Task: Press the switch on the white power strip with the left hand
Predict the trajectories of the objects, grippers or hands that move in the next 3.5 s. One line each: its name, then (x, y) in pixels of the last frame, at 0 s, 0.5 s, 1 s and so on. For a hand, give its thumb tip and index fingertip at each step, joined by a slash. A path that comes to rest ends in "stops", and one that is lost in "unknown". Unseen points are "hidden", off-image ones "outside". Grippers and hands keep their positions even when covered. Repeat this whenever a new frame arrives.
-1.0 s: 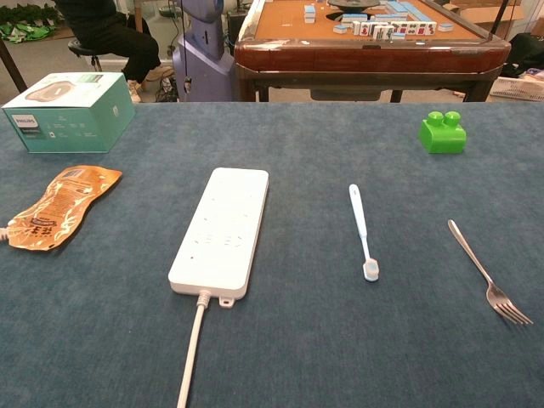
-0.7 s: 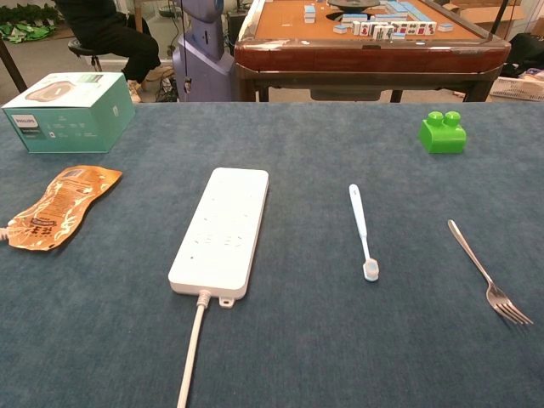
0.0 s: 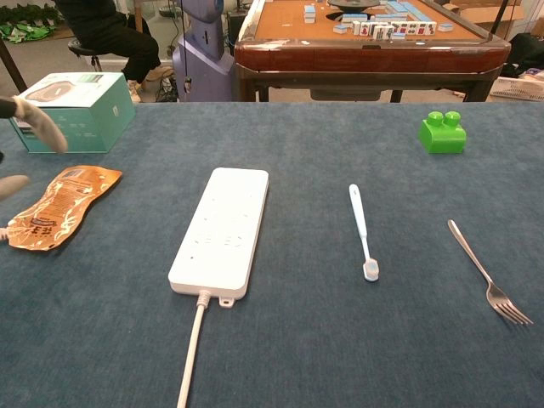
left robot hand: (27, 179)/(63, 150) (134, 230)/(178, 218) (154, 249)/(195, 243) (168, 255)/(210, 245) (168, 263)/(209, 253) (171, 266)/(213, 256) (162, 261)/(206, 248) (126, 214)/(174, 194)

